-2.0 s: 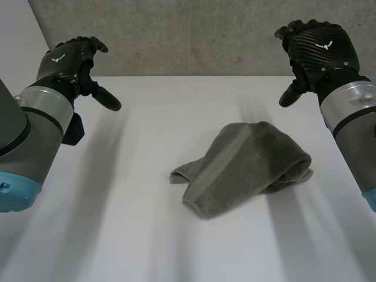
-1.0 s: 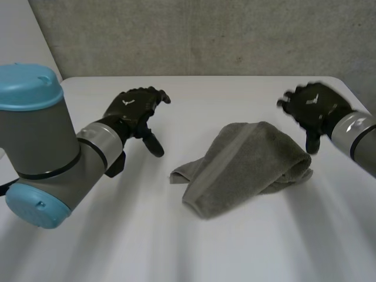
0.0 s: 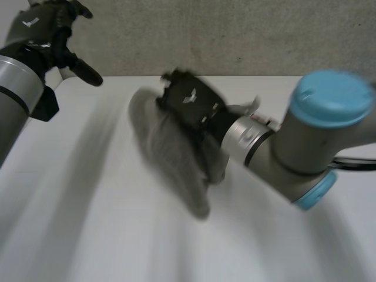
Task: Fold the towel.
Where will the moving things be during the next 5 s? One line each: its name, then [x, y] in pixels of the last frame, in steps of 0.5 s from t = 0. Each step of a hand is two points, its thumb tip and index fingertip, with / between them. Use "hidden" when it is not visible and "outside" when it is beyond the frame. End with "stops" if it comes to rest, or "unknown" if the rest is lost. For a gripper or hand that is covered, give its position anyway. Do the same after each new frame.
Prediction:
gray towel: [183, 141] [171, 173] [171, 173] [171, 176] [170, 177] [180, 175] [191, 181] [194, 183] [194, 183] [192, 180] [190, 180]
left robot hand: [99, 82]/[90, 16] [115, 101]/[110, 41] [151, 139]/[172, 93] [150, 165]/[177, 142] [148, 172]/[162, 160] [142, 168]/[153, 152] [152, 174]/[165, 145] [166, 175]/[181, 150] [172, 179]/[186, 160] [163, 159]/[174, 147] [143, 164]/[153, 145]
right robot hand: [176, 125]/[160, 103] [242, 132]/[219, 73] [230, 189]/[216, 138] [219, 198]/[203, 160] [218, 176]/[204, 160] [252, 154]/[235, 136] [267, 182]/[243, 156] [265, 180]/[237, 137] [263, 182]/[233, 132] [265, 184]/[234, 136] [270, 226]/[233, 181]

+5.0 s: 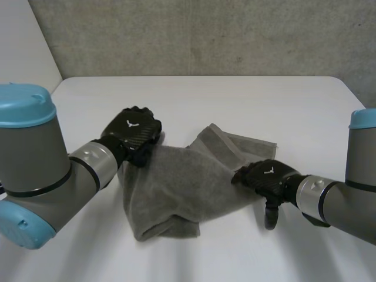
gray towel: [190, 180] [187, 180] [185, 186] [183, 186] [184, 188] [182, 187] [183, 177] [185, 166] [187, 155] [189, 9] [184, 147]
left robot hand: [143, 164]/[153, 145] [132, 174]/[144, 153] [130, 191]/[147, 158] [157, 163]/[175, 136] [153, 185]/[169, 168] [147, 177]/[162, 164] [141, 160]/[155, 147] [135, 143]/[147, 129] [129, 126]/[139, 112] [94, 43]/[109, 21] [124, 184]/[136, 165]
right robot hand: [270, 226]/[233, 181] [266, 203]/[244, 156] [263, 204]/[241, 158] [263, 206]/[240, 159] [265, 210]/[240, 163] [264, 203]/[242, 160] [261, 175]/[241, 141] [258, 142]/[239, 117] [254, 109]/[238, 94] [276, 66]/[253, 39] [266, 177]/[244, 152]

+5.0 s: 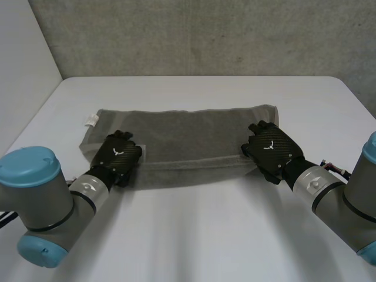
gray towel: [184, 147] [185, 154] [186, 157] [187, 157] [187, 157] [187, 157] [187, 157] [187, 157] [187, 157] [187, 157] [184, 159]
left robot hand: [124, 184]/[136, 165] [100, 170]/[111, 147] [105, 160]/[114, 138] [128, 154]/[137, 136] [119, 159]/[129, 139] [115, 158]/[126, 139] [118, 153]/[127, 135] [120, 161]/[129, 143] [119, 151]/[125, 145] [103, 159]/[112, 152] [82, 190]/[90, 179]
right robot hand: [266, 177]/[244, 152] [268, 184]/[239, 152] [267, 197]/[232, 157] [264, 214]/[224, 166] [264, 215]/[224, 167] [264, 216]/[225, 168] [263, 216]/[224, 169] [264, 218]/[224, 171] [264, 219]/[225, 172] [264, 219]/[225, 172] [262, 221]/[223, 174]

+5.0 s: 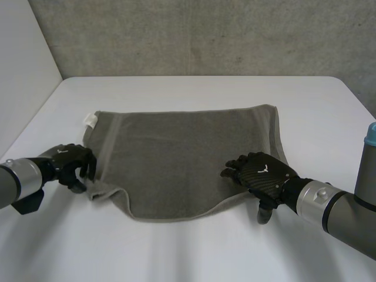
gray towel: [184, 159] [177, 162] [177, 162] [177, 162] [178, 161] [180, 160] [181, 158] [184, 156] [190, 154] [196, 153] [199, 151]
left robot hand: [82, 190]/[90, 179] [79, 170]/[97, 135] [96, 206]/[117, 172] [98, 218]/[118, 185] [100, 221]/[118, 191] [102, 212]/[118, 186] [103, 203]/[117, 180] [106, 188]/[118, 168] [110, 164]/[122, 146] [115, 139]/[125, 123] [120, 138]/[131, 118]
right robot hand: [262, 221]/[223, 174] [262, 223]/[222, 175] [263, 223]/[222, 175] [263, 223]/[223, 175] [265, 219]/[228, 175] [269, 210]/[239, 176] [274, 200]/[251, 177] [277, 184]/[258, 168] [278, 158]/[260, 143] [279, 132]/[262, 118] [284, 129]/[267, 104]

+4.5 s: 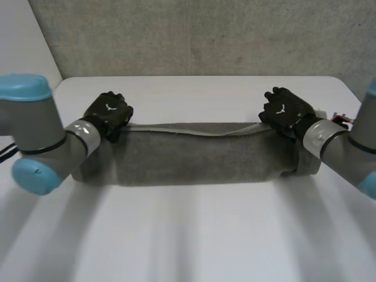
gray towel: [196, 153] [199, 151] [203, 150] [205, 149] [206, 149] [209, 149] [231, 149] [225, 150] [199, 153] stops
left robot hand: [115, 139]/[125, 123] [120, 138]/[131, 118] [125, 137]/[137, 113] [125, 141]/[138, 114] [121, 154]/[132, 127] [121, 163]/[130, 136] [120, 168]/[129, 140] [116, 166]/[124, 137] [116, 163]/[125, 133] [144, 168]/[154, 140] [171, 172]/[183, 146]
right robot hand: [279, 132]/[262, 118] [284, 129]/[267, 104] [289, 126]/[272, 90] [306, 142]/[288, 99] [316, 179]/[301, 145] [318, 173]/[304, 147] [342, 145]/[325, 123] [278, 142]/[258, 122] [177, 164]/[158, 143] [213, 173]/[193, 145] [249, 182]/[228, 146]

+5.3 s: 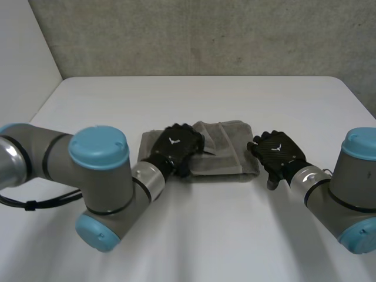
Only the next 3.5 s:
gray towel: [199, 153] [198, 152] [197, 151] [194, 152] [194, 152] [205, 160] [216, 168] [224, 174]
left robot hand: [187, 175]/[201, 150] [175, 162]/[185, 137] [164, 148]/[169, 125] [139, 151]/[142, 130] [143, 170]/[154, 147] [136, 162]/[145, 138] [130, 154]/[136, 129] [125, 147]/[129, 121]
right robot hand: [271, 187]/[249, 147] [260, 182]/[243, 151] [250, 178]/[237, 155] [249, 179]/[236, 156] [251, 177]/[238, 154] [239, 177]/[225, 155] [226, 177]/[213, 156] [216, 176]/[203, 157]

